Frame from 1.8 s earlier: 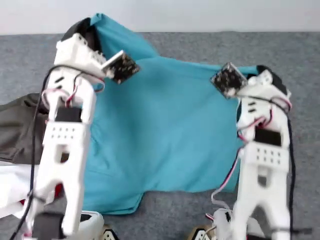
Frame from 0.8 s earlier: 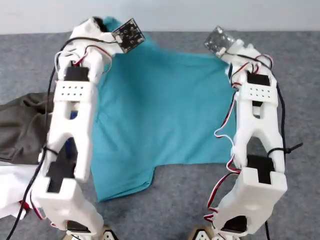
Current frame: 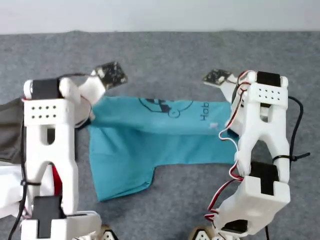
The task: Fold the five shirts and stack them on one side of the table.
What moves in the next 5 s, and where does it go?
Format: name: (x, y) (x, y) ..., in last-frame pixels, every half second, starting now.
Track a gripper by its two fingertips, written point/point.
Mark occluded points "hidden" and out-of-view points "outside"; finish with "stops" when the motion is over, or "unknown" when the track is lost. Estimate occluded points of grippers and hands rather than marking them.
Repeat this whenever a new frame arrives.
left gripper: (82, 125)/(86, 125) (82, 155)/(87, 154) (70, 164)/(81, 163) (60, 160)/(71, 163) (57, 158)/(69, 162) stops
right gripper: (237, 134)/(241, 133) (233, 148)/(237, 147) (235, 147)/(246, 144) (242, 132)/(256, 127) (230, 121)/(245, 119) (221, 116)/(237, 117) (225, 118)/(239, 119) (224, 119)/(238, 121) (223, 121)/(236, 123) (223, 122)/(234, 124) (224, 121)/(231, 122)

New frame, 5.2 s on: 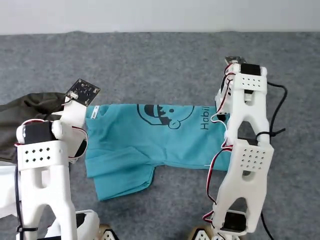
left gripper: (58, 157)/(69, 161) (58, 157)/(69, 161) (58, 157)/(69, 161) (58, 157)/(69, 161) (58, 157)/(69, 161) (23, 162)/(36, 162) (2, 170)/(13, 167) stops
right gripper: (224, 120)/(230, 121) (225, 119)/(229, 119) (227, 115)/(232, 115) (234, 109)/(239, 110) (230, 107)/(240, 109) (199, 112)/(211, 110) (153, 131)/(163, 125) (137, 153)/(145, 147) (137, 158)/(143, 153) (138, 150)/(143, 146) (146, 142)/(150, 139)

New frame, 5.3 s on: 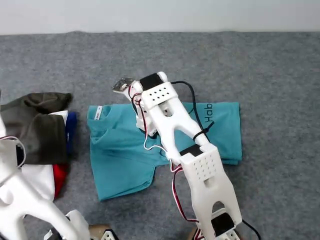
left gripper: (3, 170)/(14, 168) (3, 170)/(14, 168) (3, 170)/(14, 168) (3, 170)/(14, 168) (3, 170)/(14, 168) (3, 170)/(14, 168) (3, 170)/(14, 168) (3, 170)/(14, 168) (0, 178)/(6, 175) stops
right gripper: (153, 137)/(158, 134) (145, 143)/(152, 139) (136, 149)/(143, 144) (122, 154)/(130, 146) (119, 146)/(125, 140) (122, 140)/(127, 137) (140, 146)/(145, 142) (143, 145)/(150, 140) (139, 176)/(146, 167) (120, 197)/(124, 187) (110, 197)/(114, 190)

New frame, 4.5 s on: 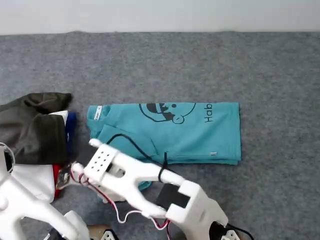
teal printed T-shirt: (158, 140) (158, 140) (157, 140) (160, 137) (163, 135) stops
right gripper: (120, 197)/(124, 187) (110, 197)/(114, 190) (110, 196)/(112, 192) (113, 172)/(116, 169) (122, 154)/(125, 150) (126, 139)/(130, 135) (121, 141)/(126, 135) (126, 143)/(131, 139) (132, 137)/(138, 132) (173, 123)/(184, 119) (208, 116)/(223, 116)

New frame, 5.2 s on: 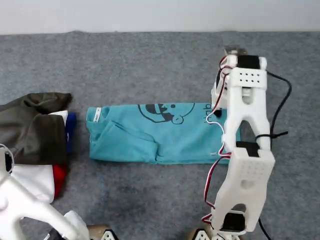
teal printed T-shirt: (164, 134) (164, 134) (164, 134) (183, 134) (197, 135) (180, 133) (170, 134) (161, 135) (159, 138) (160, 139) (162, 139)
left gripper: (0, 178)/(6, 175) (0, 178)/(6, 175) (1, 174)/(10, 172) (2, 173)/(13, 170) stops
right gripper: (218, 116)/(235, 117) (217, 136)/(238, 137) (220, 138)/(227, 138) (244, 135)/(249, 136) (256, 126)/(261, 128) (219, 113)/(223, 112) (175, 124)/(179, 122) (142, 131)/(148, 128) (159, 126)/(169, 119) (188, 122)/(199, 117) (188, 116)/(198, 112)

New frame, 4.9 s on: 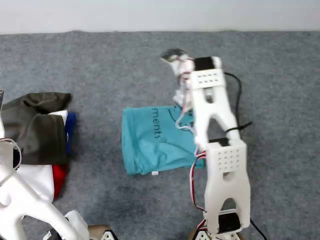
right gripper: (190, 115)/(201, 110) (178, 124)/(187, 119) (173, 151)/(179, 147) (156, 160)/(162, 156) (142, 157)/(147, 153) (139, 144)/(143, 140) (177, 127)/(182, 124) (190, 115)/(195, 113) (166, 110)/(170, 108) (144, 114)/(148, 111) (138, 119)/(143, 115)

